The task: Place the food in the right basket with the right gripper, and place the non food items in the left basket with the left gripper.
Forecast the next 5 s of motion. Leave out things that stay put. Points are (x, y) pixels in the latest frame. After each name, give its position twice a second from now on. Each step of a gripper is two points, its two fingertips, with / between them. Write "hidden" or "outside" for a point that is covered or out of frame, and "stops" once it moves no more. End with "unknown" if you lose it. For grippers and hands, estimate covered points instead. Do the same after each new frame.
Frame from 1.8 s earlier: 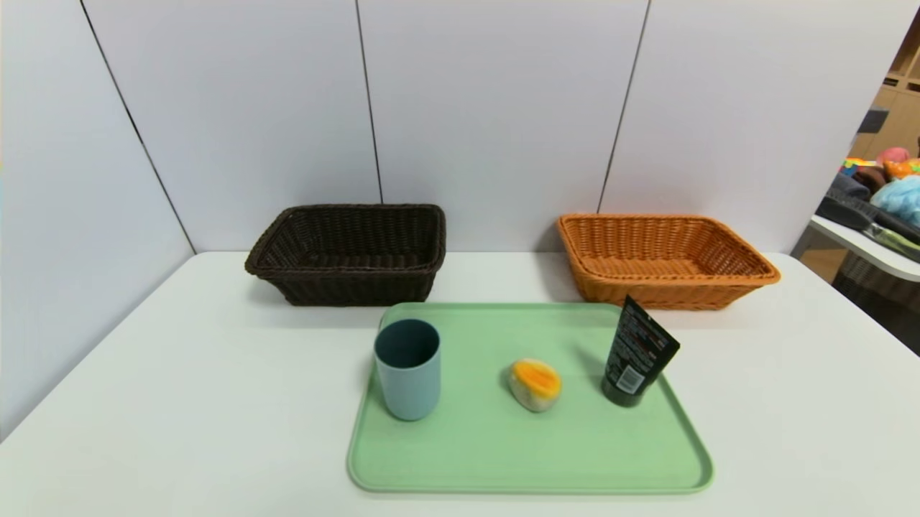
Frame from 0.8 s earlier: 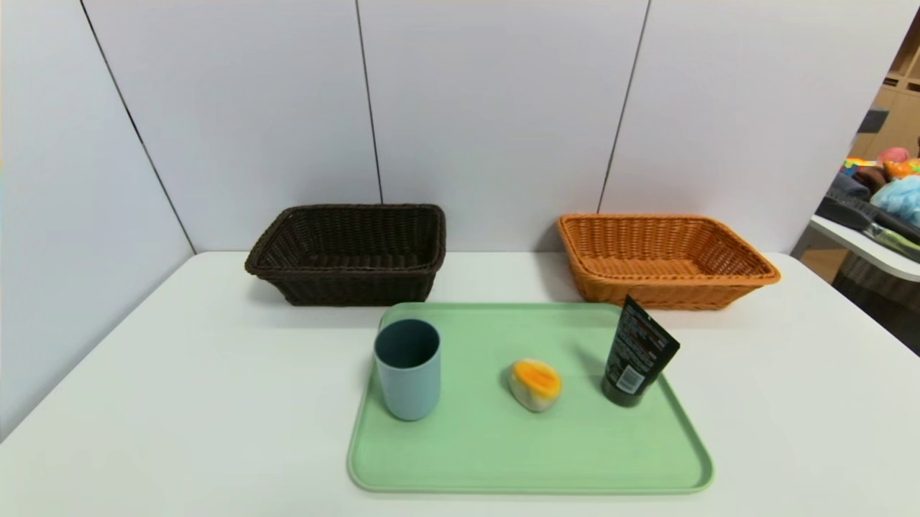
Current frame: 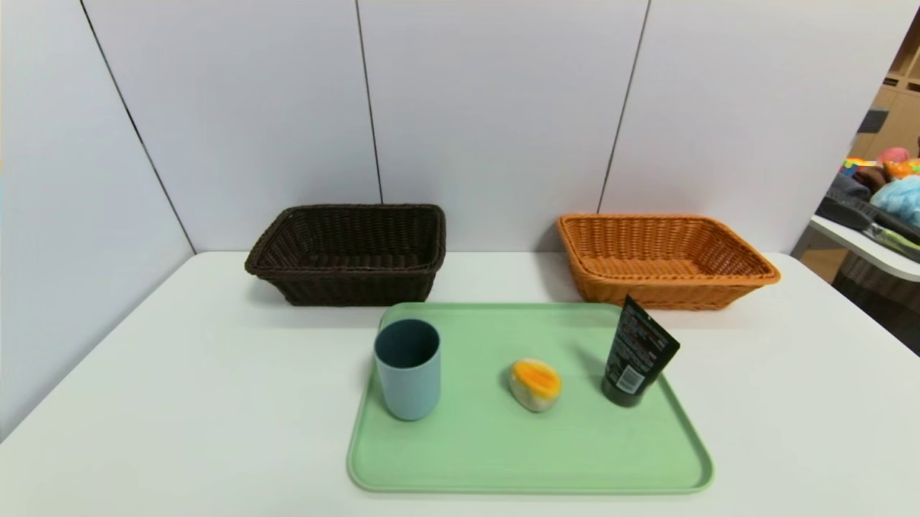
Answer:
robot's left gripper: outside outside outside (67, 400)/(138, 437) (199, 381)/(240, 445) (310, 366)/(349, 439) (352, 358)/(390, 429) (383, 339)/(422, 397) (392, 347)/(430, 399) (403, 337)/(442, 389) (411, 332)/(445, 377)
robot's right gripper: outside outside outside (880, 454)/outside (791, 454)/(849, 435) (747, 467)/(800, 439) (745, 482)/(799, 453) (751, 492)/(806, 462) (753, 493)/(808, 463) stops

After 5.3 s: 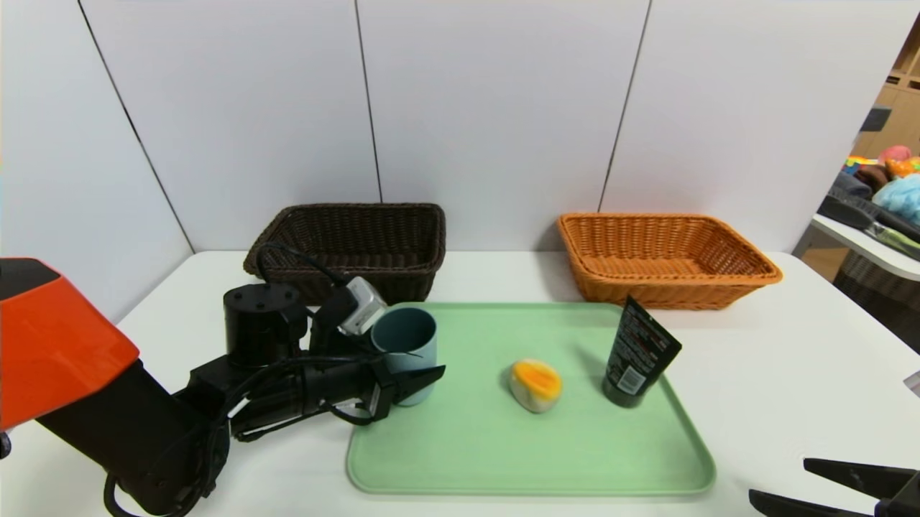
blue-gray cup: (405, 356) (394, 309) (368, 222) (345, 182) (344, 202) (348, 226) (349, 232) (349, 238) stops
robot's left gripper: (416, 334)/(442, 368) (404, 294)/(434, 326) (371, 194)/(405, 213) (338, 167)/(372, 174) (341, 194)/(373, 199) (347, 220)/(378, 225) (346, 223)/(378, 229) (342, 220)/(383, 227) (321, 196)/(370, 204) (305, 205)/(364, 212) (345, 316)/(411, 353)
robot's right gripper: (751, 489)/(805, 458) (751, 493)/(805, 462) (751, 496)/(805, 465) (751, 503)/(806, 472) (750, 500)/(805, 470) (750, 501)/(805, 471) (749, 505)/(804, 475) (750, 504)/(805, 474) (753, 498)/(810, 472) (752, 489)/(808, 462) (751, 462)/(804, 432)

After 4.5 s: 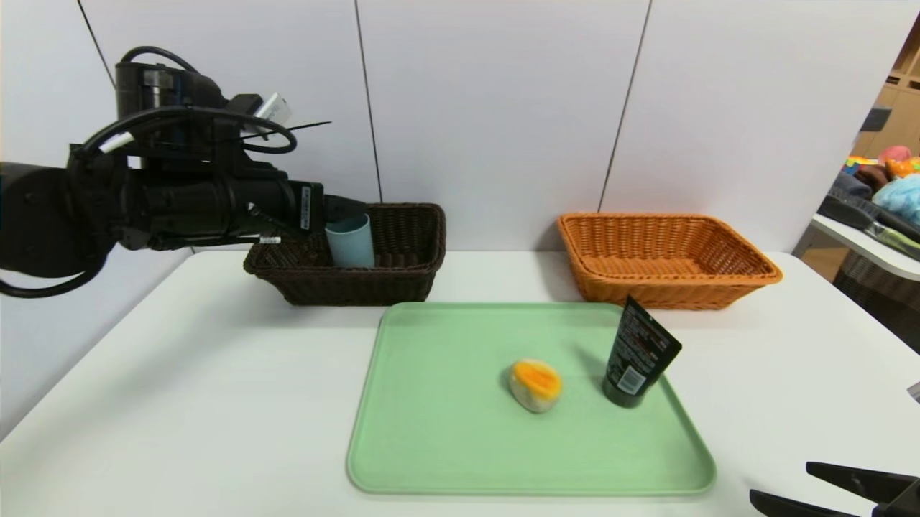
robot's left gripper: (304, 201)/(362, 208) (343, 308)/(409, 342) (360, 359)/(422, 417) (365, 365)/(425, 423) (370, 367)/(430, 423) (370, 365)/(430, 420) (371, 364)/(431, 419) stops
robot's right gripper: (752, 489)/(808, 462) (752, 465)/(805, 435) (711, 434)/(753, 388) (609, 395)/(653, 344) (531, 362)/(586, 325) (513, 361)/(574, 325) (522, 374)/(583, 338) (515, 385)/(574, 349) (509, 396)/(567, 359) (522, 392)/(556, 370) (539, 380)/(541, 379)

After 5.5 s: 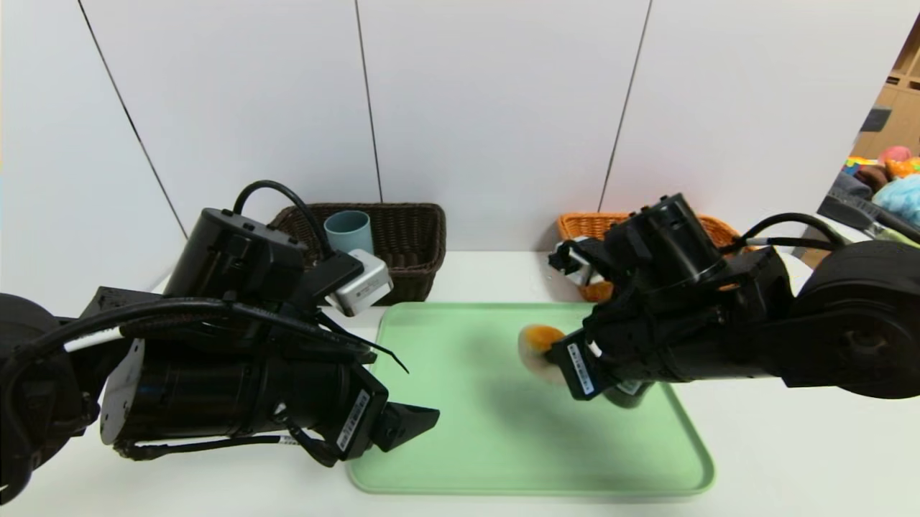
white pastry with orange top: (545, 353) (582, 256) (646, 214) (663, 226) (659, 237) (649, 243) (642, 231) (645, 237) (647, 244) (648, 246) (654, 236)
robot's right gripper: (551, 350)/(553, 348) (580, 256)/(582, 255) (656, 206)/(658, 206) (669, 230)/(671, 230) (665, 239)/(667, 239) (651, 244)/(676, 247) (647, 230)/(692, 236) (649, 241)/(702, 247) (650, 242)/(706, 249) (651, 247)/(708, 254) (656, 236)/(714, 244)

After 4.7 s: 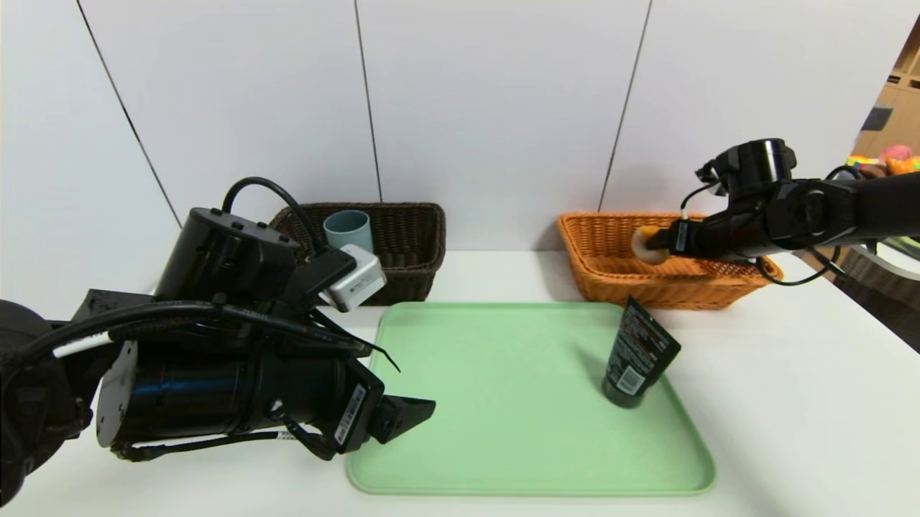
white pastry with orange top: (650, 244) (657, 231) (661, 246) (651, 236) (641, 227) (653, 223) (652, 224) (651, 225) (646, 222) (650, 245) (645, 260)
robot's right gripper: (653, 244)/(711, 251) (661, 229)/(721, 237) (663, 245)/(723, 255) (652, 237)/(708, 254) (644, 226)/(690, 256) (654, 222)/(704, 249) (653, 218)/(707, 239) (652, 223)/(707, 243) (650, 219)/(706, 238) (654, 233)/(716, 236) (655, 206)/(720, 207)

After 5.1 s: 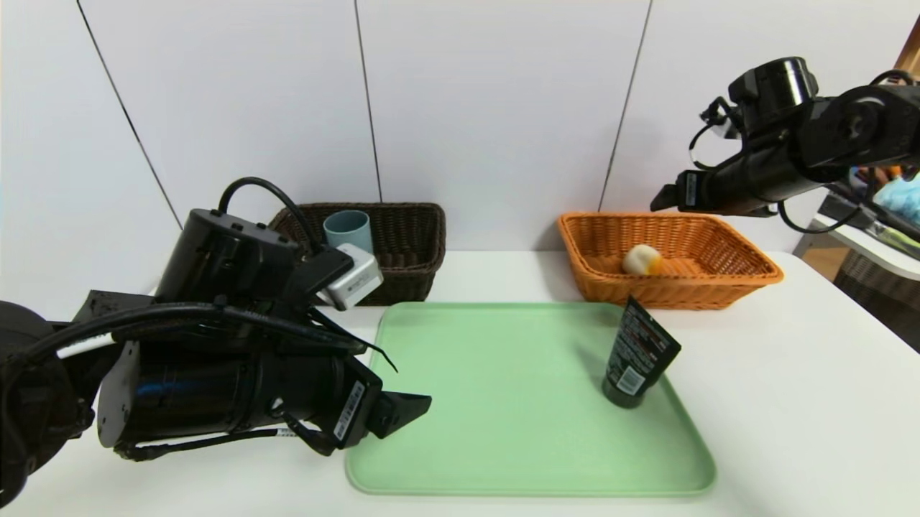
black cosmetic tube: (637, 353) (637, 353) (637, 353) (637, 353) (637, 353) (637, 353) (637, 353) (624, 322) (607, 279) (586, 236) (513, 205)
robot's left gripper: (365, 351)/(427, 399) (346, 338)/(410, 386) (301, 335)/(373, 379) (287, 341)/(361, 381) (288, 341)/(361, 383) (317, 335)/(383, 390) (314, 337)/(380, 391) (312, 340)/(378, 394) (310, 340)/(377, 394) (296, 335)/(363, 385) (275, 327)/(343, 370)
robot's right gripper: (657, 205)/(723, 208) (693, 205)/(775, 214) (712, 272)/(809, 284) (665, 328)/(760, 325) (630, 341)/(721, 329) (616, 345)/(704, 333) (617, 344)/(666, 338) (630, 353)/(637, 352) (628, 318)/(635, 317) (598, 227)/(604, 227) (521, 182)/(527, 183)

